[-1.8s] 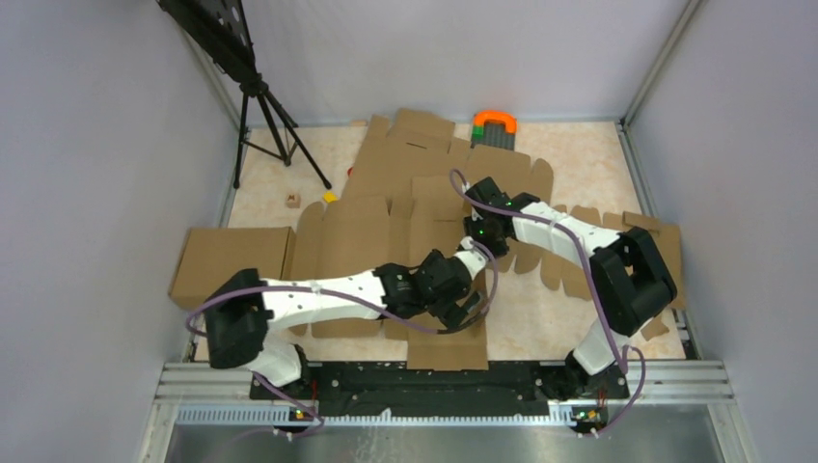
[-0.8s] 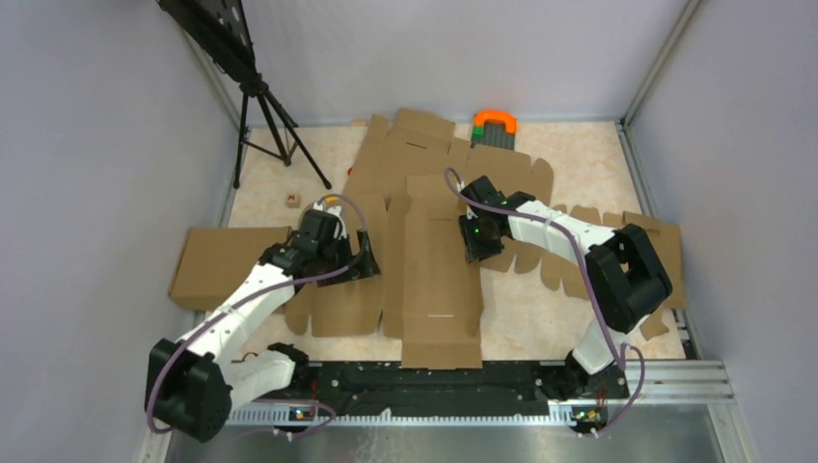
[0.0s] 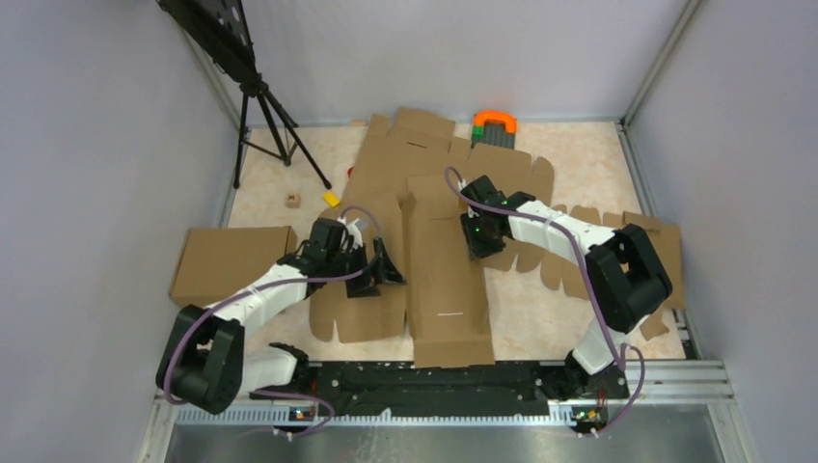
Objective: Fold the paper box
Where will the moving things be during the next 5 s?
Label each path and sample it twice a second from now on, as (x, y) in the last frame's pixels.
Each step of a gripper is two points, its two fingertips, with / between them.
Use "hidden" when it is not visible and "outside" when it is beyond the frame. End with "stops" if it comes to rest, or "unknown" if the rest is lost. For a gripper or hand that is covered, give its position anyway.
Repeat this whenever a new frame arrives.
flat brown cardboard box blank: (404, 270) (407, 271) (410, 272) (410, 272) (406, 271) (406, 270) (405, 270) (389, 268) stops
robot's left gripper: (382, 291)/(405, 281) (395, 288)/(410, 280) (404, 289)/(416, 282) (412, 291)/(427, 282) (398, 279)/(409, 276) (412, 260)/(415, 258) (414, 261)/(417, 260) (375, 239)/(400, 233) (370, 202)/(397, 200) (394, 180)/(394, 180) (396, 189)/(396, 189)

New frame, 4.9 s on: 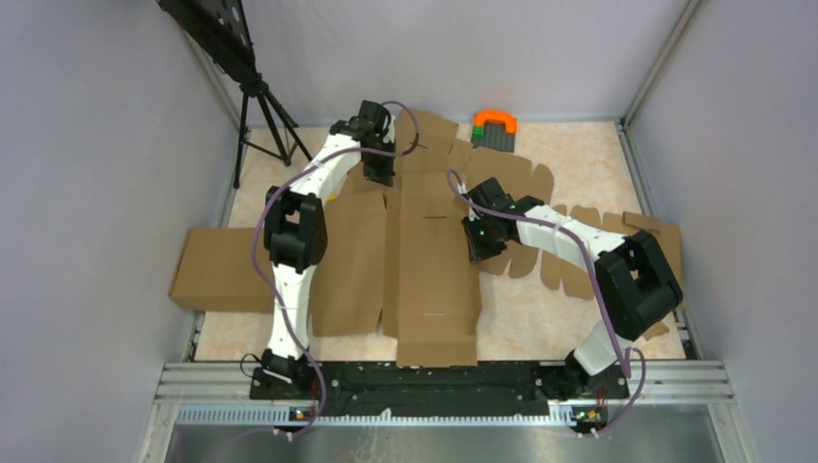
robot's left gripper: (391, 185)/(391, 185) (397, 199)/(397, 199) (385, 186)/(385, 186) (397, 194)/(397, 194) (409, 212)/(409, 212) (417, 216)/(417, 216) stops
robot's right gripper: (472, 260)/(476, 259) (472, 260)/(476, 259) (472, 260)/(476, 259) (472, 260)/(476, 259) (472, 260)/(476, 259) (466, 257)/(483, 253) (469, 241)/(476, 240) (469, 243)/(479, 242) (460, 225)/(478, 223) (453, 214)/(472, 214) (451, 210)/(473, 211)

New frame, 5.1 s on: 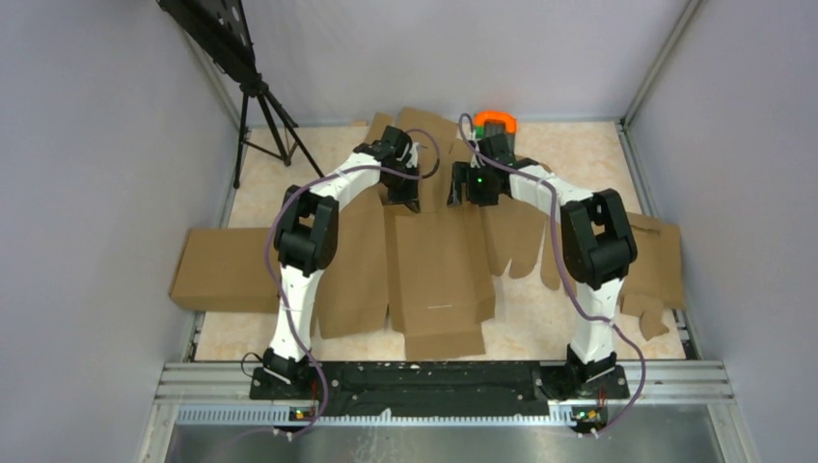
flat brown cardboard box blank: (391, 265) (390, 267) (390, 267) (390, 267) (390, 268) (391, 278) (396, 285) (399, 286) stops
robot's left gripper: (419, 210)/(419, 210) (418, 211)/(418, 211) (412, 203)/(417, 203) (404, 173)/(419, 174) (399, 169)/(416, 167) (406, 177)/(411, 175) (408, 187)/(408, 187) (407, 181)/(407, 181) (412, 175)/(412, 175) (412, 182)/(414, 182) (412, 194)/(422, 193)
robot's right gripper: (450, 204)/(471, 204) (452, 205)/(466, 203) (454, 212)/(468, 209) (455, 213)/(468, 210) (454, 213)/(467, 211) (455, 215)/(467, 213) (454, 213)/(469, 210) (463, 210)/(494, 208) (451, 246)/(451, 246) (447, 259)/(447, 259) (448, 261)/(448, 261)

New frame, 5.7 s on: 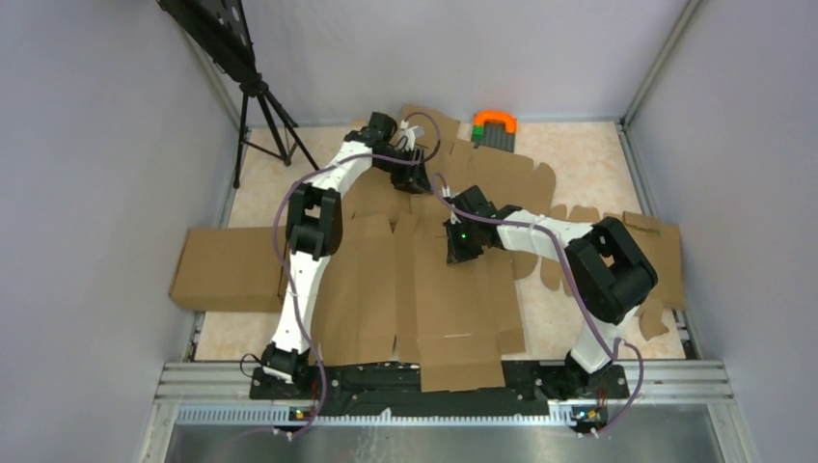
robot's left gripper: (424, 193)/(432, 192) (429, 199)/(431, 198) (427, 212)/(432, 212) (423, 205)/(423, 205) (415, 190)/(415, 190) (417, 196)/(417, 196) (421, 197)/(421, 197) (421, 198)/(421, 198) (428, 197)/(438, 203) (435, 209)/(440, 214) (438, 216)/(445, 222)
robot's right gripper: (448, 262)/(448, 262) (448, 262)/(448, 262) (449, 263)/(449, 263) (450, 264)/(450, 264) (459, 257)/(461, 257) (491, 229)/(518, 233) (493, 250)/(511, 253) (485, 253)/(491, 252) (492, 253)/(494, 253) (489, 250)/(491, 249) (482, 244)/(490, 243)

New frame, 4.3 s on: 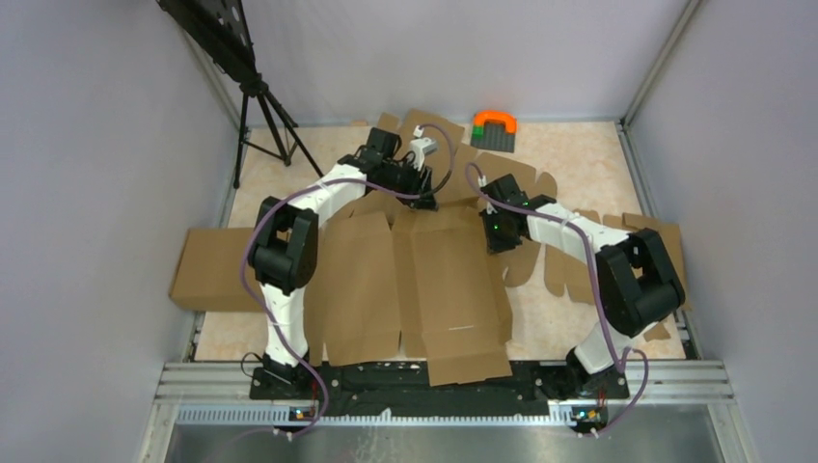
robot's left gripper: (432, 204)/(438, 208) (438, 215)/(444, 222) (438, 214)/(445, 221) (438, 214)/(445, 221) (438, 214)/(445, 221) (438, 214)/(445, 221) (438, 214)/(445, 221) (438, 215)/(446, 222) (436, 212)/(447, 221) (412, 193)/(432, 201) (373, 222)/(386, 223)
robot's right gripper: (490, 251)/(492, 251) (486, 247)/(490, 247) (477, 242)/(492, 242) (475, 228)/(498, 233) (472, 216)/(491, 226) (471, 217)/(487, 227) (467, 208)/(488, 222) (469, 207)/(482, 216) stops

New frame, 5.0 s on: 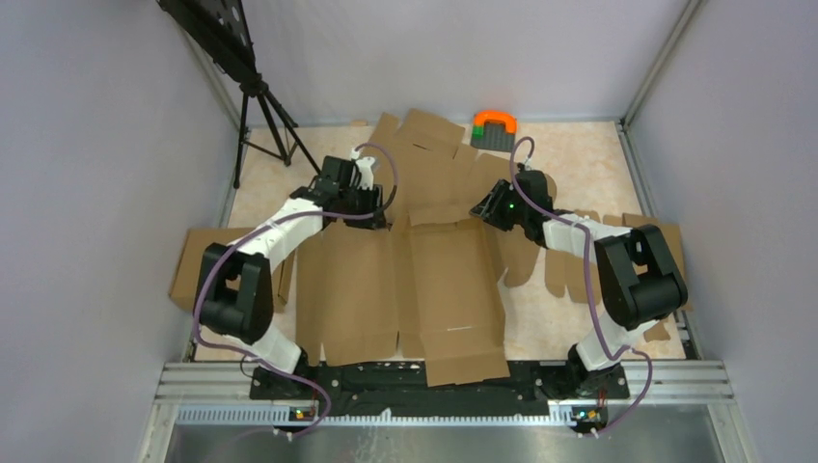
flat brown cardboard box blank: (403, 289) (403, 289) (403, 291) (404, 294) (404, 295) (399, 299) (394, 305) stops
robot's left gripper: (374, 223)/(386, 224) (389, 217)/(398, 220) (402, 220)/(402, 220) (406, 222)/(406, 222) (405, 222)/(405, 222) (405, 228)/(405, 228) (405, 230)/(405, 230) (402, 223)/(416, 230) (394, 221)/(407, 234) (407, 222)/(415, 236) (407, 235)/(407, 236)
robot's right gripper: (472, 211)/(480, 216) (472, 212)/(480, 216) (472, 212)/(480, 217) (472, 213)/(480, 217) (468, 211)/(481, 220) (471, 222)/(481, 229) (468, 226)/(480, 234) stops

